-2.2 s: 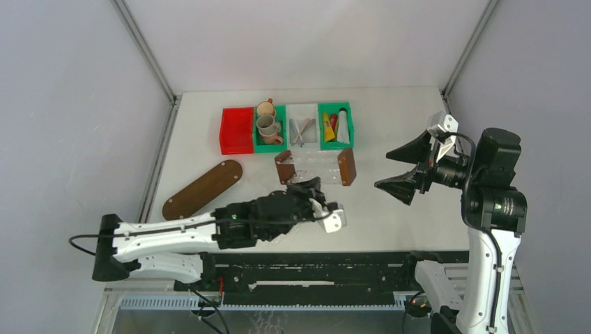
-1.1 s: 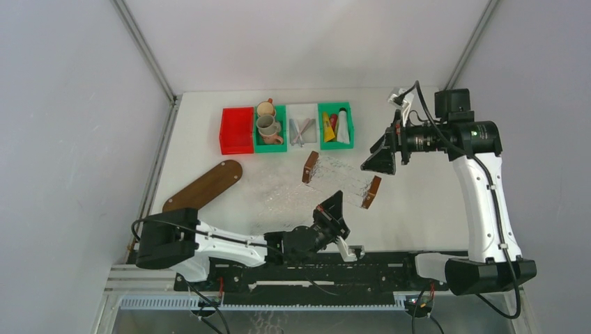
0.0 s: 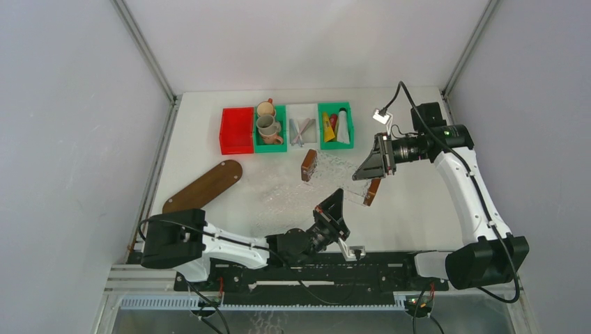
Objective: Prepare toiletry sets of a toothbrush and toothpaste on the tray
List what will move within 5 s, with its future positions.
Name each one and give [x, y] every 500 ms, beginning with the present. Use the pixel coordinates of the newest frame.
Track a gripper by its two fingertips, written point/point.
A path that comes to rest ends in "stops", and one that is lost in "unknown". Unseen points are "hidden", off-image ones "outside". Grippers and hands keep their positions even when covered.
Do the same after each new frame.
clear rack with brown wooden ends: [341, 178] [344, 176] [351, 172] [361, 165] [365, 162] [357, 172] [351, 189] [346, 200] [344, 203] [343, 206] [326, 205]
robot's left gripper: [343, 190]/[343, 190] [344, 190]/[344, 190] [342, 192]/[346, 203] [326, 195]/[342, 216] [316, 190]/[335, 220] [272, 152]/[291, 178] [309, 155]/[316, 172] [329, 175]/[332, 191] [337, 199]/[338, 208] [337, 207]/[337, 207] [321, 210]/[321, 210]
robot's right gripper: [353, 177]/[355, 174] [354, 176]/[354, 176] [363, 170]/[363, 170] [374, 164]/[374, 164] [376, 164]/[376, 164] [368, 174]/[368, 174] [360, 192]/[360, 192] [355, 202]/[355, 202] [354, 203]/[354, 203] [352, 205]/[352, 205] [360, 199]/[360, 182]

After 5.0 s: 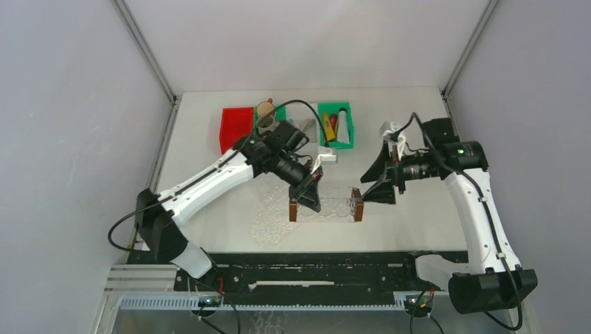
clear rack with brown wooden ends: [325, 205] [275, 185] [226, 165] [189, 142] [187, 148] [190, 152] stops
robot's left gripper: [320, 209]/[320, 209] [255, 161]/[255, 161] [203, 150]/[203, 150] [194, 144]/[194, 144] [188, 148]/[188, 148] [191, 151]/[191, 151] [190, 154]/[192, 152] [181, 155]/[185, 152] [162, 147]/[172, 142] [169, 125]/[188, 124] [179, 136]/[197, 137]
robot's right gripper: [361, 197]/[361, 180] [370, 177]/[370, 165] [368, 184]/[369, 171] [363, 188]/[363, 175] stops

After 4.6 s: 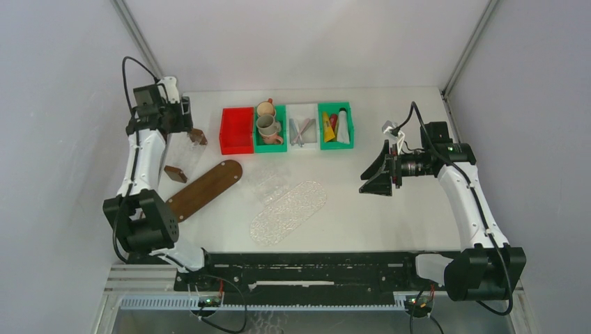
clear rack with brown wooden ends: [187, 155] [187, 156] [188, 157] [189, 157] [190, 158] [192, 163] [192, 169] [188, 171] stops
robot's left gripper: [172, 124]/[191, 123] [184, 139]/[200, 141] [189, 151]/[203, 153] [189, 152]/[201, 154] [192, 152]/[195, 153] [195, 161]/[198, 162] [192, 166]/[196, 169] [189, 171]/[194, 175] [178, 156]/[197, 165] [177, 144]/[207, 146] [201, 168]/[228, 173]
robot's right gripper: [359, 189]/[361, 177] [360, 189]/[361, 177] [360, 189]/[361, 177] [360, 188]/[361, 177] [359, 189]/[361, 178] [359, 189]/[361, 178] [358, 191]/[359, 179] [357, 193]/[357, 180] [356, 194]/[357, 181] [379, 181]/[384, 168] [389, 186]/[398, 172]

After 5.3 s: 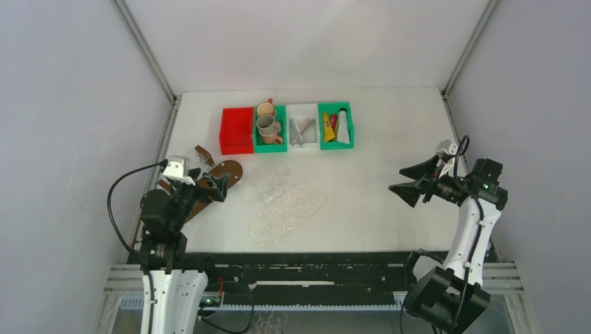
robot's left gripper: [202, 169]/[228, 172] [204, 168]/[230, 172] [217, 164]/[238, 167] [242, 159]/[260, 161] [261, 139]/[283, 141] [256, 118]/[275, 117] [246, 113]/[265, 110] [252, 113]/[261, 112] [253, 120]/[260, 119] [259, 124]/[261, 123] [259, 122]/[259, 122]
robot's right gripper: [390, 185]/[400, 170] [381, 188]/[389, 171] [378, 186]/[387, 170] [375, 185]/[384, 170] [372, 186]/[382, 170] stops

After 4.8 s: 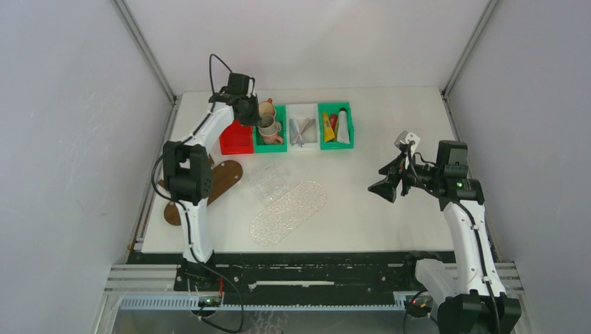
grey mug: [267, 124] [266, 118] [267, 115] [278, 140] [289, 165] [301, 187] [311, 194] [314, 191] stops
robot's left gripper: [260, 124]/[260, 124] [257, 117]/[257, 117] [259, 114]/[259, 114] [271, 135]/[271, 135] [281, 161]/[281, 161] [293, 181]/[293, 181] [302, 190]/[302, 190] [307, 184]/[307, 184] [306, 184]/[308, 185] [305, 179]/[311, 181] [289, 156]/[302, 160]

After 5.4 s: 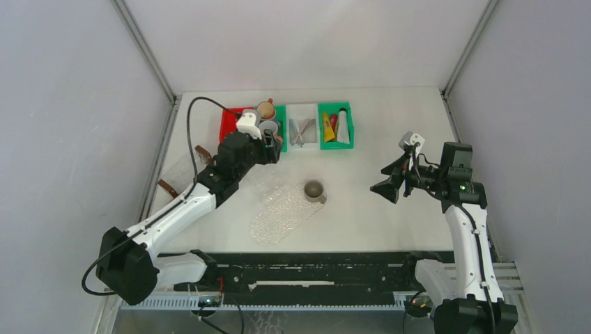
pink mug: [270, 133] [270, 133] [270, 133] [270, 133] [270, 133] [270, 131] [268, 129] [267, 127] [267, 134] [270, 169] [272, 197]
robot's left gripper: [265, 142]/[281, 144] [256, 134]/[269, 131] [252, 129]/[263, 123] [256, 129]/[265, 124] [260, 135]/[265, 132] [262, 134]/[262, 134] [256, 130]/[256, 130] [258, 126]/[258, 126] [258, 134]/[258, 134] [260, 168]/[260, 168] [263, 203]/[263, 203]

